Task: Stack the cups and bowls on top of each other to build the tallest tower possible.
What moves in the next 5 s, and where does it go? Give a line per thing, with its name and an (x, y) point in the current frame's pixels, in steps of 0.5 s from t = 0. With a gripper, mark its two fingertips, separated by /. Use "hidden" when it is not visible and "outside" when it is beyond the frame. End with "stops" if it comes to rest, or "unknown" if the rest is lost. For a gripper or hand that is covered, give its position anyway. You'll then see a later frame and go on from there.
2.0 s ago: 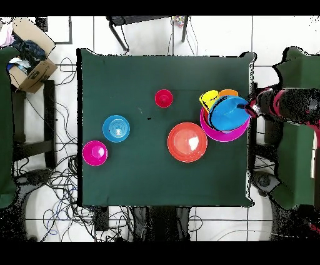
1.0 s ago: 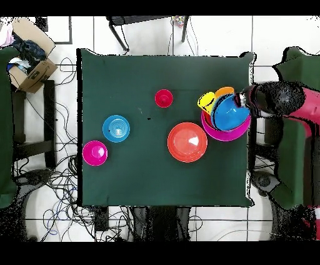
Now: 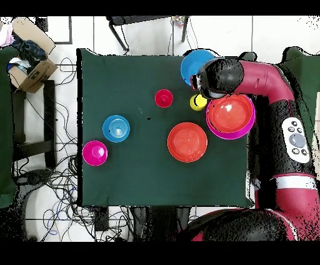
large blue bowl: (199, 68) (199, 63) stops
gripper: (199, 82)/(209, 80) (207, 84)/(218, 83) (223, 90)/(233, 90) (242, 96)/(252, 97) (260, 94)/(271, 96) (271, 83)/(283, 84) (263, 71)/(276, 71) (232, 60)/(245, 59) (200, 49)/(213, 50) (192, 45)/(205, 48) (189, 51)/(202, 54)

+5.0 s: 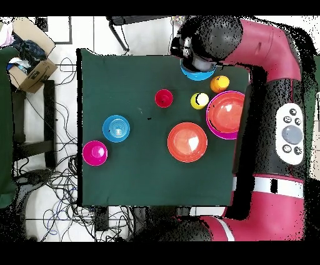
gripper: (189, 51)/(202, 54) (192, 61)/(204, 64) (184, 76)/(196, 79) (179, 93)/(190, 96) (174, 95)/(185, 97) (171, 95)/(182, 97) (169, 95)/(180, 97) (169, 95)/(179, 97) (167, 102)/(177, 104) (161, 114)/(170, 115) (161, 126)/(170, 127)

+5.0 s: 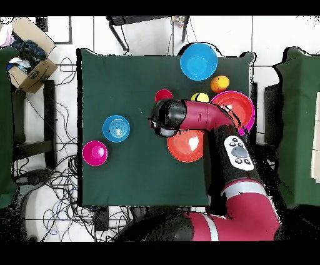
gripper: (160, 125)/(169, 126) (165, 129)/(175, 131) (164, 132)/(174, 133) (158, 134)/(168, 135) (157, 139)/(167, 139) (163, 137)/(173, 138) (170, 130)/(180, 131) (169, 126)/(179, 127) (168, 128)/(177, 129) (167, 129)/(176, 130) (165, 129)/(174, 130)

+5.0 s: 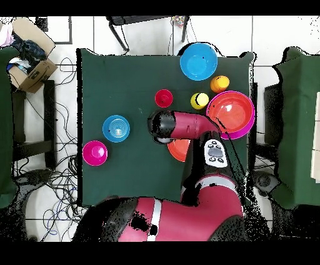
red bowl: (187, 142) (185, 140) (183, 134) (184, 131) (183, 132) (182, 132) (182, 132) (182, 132) (181, 133) (182, 139) (187, 138)
gripper: (164, 129)/(173, 130) (161, 128)/(170, 129) (158, 134)/(167, 136) (159, 137)/(168, 138) (158, 139)/(167, 140) (157, 141)/(166, 142) (160, 140)/(169, 141) (162, 139)/(171, 140) (162, 139)/(171, 140) (164, 138)/(170, 139) (170, 133)/(172, 133)

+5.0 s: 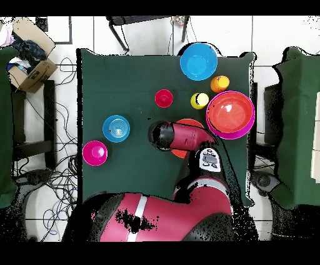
red bowl: (230, 112) (230, 112) (230, 112) (230, 112) (230, 112) (230, 112) (230, 112) (238, 108) (243, 108) (240, 106) (236, 106)
red bowl: (187, 138) (186, 135) (185, 129) (188, 123) (194, 106) (212, 101) (232, 105) (247, 105) (254, 101) (253, 96) (249, 95)
gripper: (170, 133)/(172, 133) (170, 129)/(171, 129) (171, 123)/(171, 123) (172, 114)/(172, 114) (179, 96)/(179, 96) (195, 90)/(195, 90) (219, 97)/(219, 97) (235, 99)/(235, 99) (241, 95)/(241, 95) (239, 87)/(239, 87) (235, 84)/(235, 84)

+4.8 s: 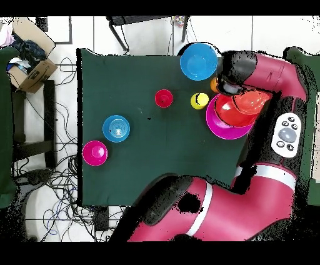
red bowl: (237, 106) (234, 106) (231, 107) stops
red bowl: (250, 94) (247, 95) (238, 94) (230, 92) (224, 91) (221, 90) (217, 90) stops
gripper: (236, 84)/(236, 84) (231, 83)/(231, 83) (223, 80)/(223, 80) (216, 77)/(216, 77) (212, 75)/(212, 75) (209, 74)/(209, 74) (205, 72)/(212, 80) (206, 76)/(213, 83) (209, 75)/(216, 83) (213, 70)/(220, 78) (216, 56)/(225, 65)

